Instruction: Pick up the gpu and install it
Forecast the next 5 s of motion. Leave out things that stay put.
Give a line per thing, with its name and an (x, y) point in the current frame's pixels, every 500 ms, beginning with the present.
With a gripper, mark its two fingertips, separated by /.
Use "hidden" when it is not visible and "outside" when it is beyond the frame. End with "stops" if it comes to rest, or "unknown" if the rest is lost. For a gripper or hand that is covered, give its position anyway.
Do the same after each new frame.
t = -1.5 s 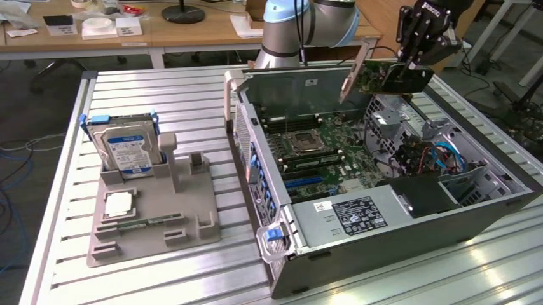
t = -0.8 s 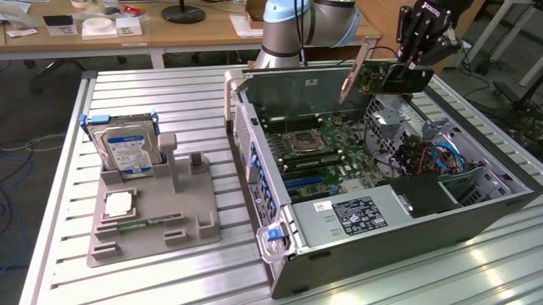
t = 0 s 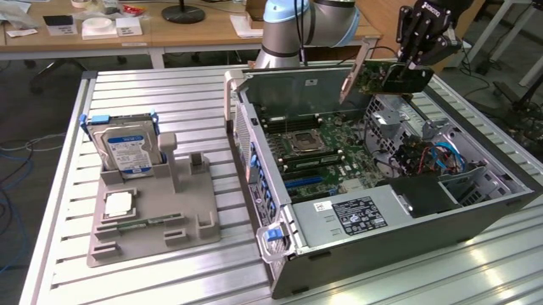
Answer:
graphics card: (389, 77) (389, 77) (389, 78) (389, 79) (389, 79) (388, 80) (386, 81) (386, 81) (382, 82) (378, 82) (376, 83)
gripper: (398, 72)/(403, 78) (398, 72)/(403, 78) (398, 72)/(403, 78) (398, 72)/(403, 78) (397, 73)/(403, 79) (396, 74)/(402, 79) (394, 75)/(400, 81) (394, 75)/(399, 81) (390, 76)/(395, 81) (386, 76)/(391, 82) (383, 76)/(389, 82)

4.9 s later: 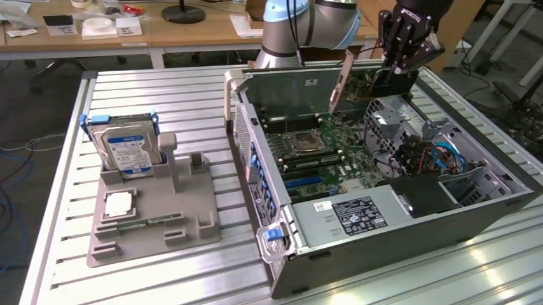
gripper: (384, 76)/(389, 82) (382, 76)/(387, 82) (380, 77)/(385, 82) (379, 77)/(384, 82) (379, 77)/(384, 83) (380, 78)/(385, 84) (379, 81)/(384, 86) (379, 81)/(384, 87) stops

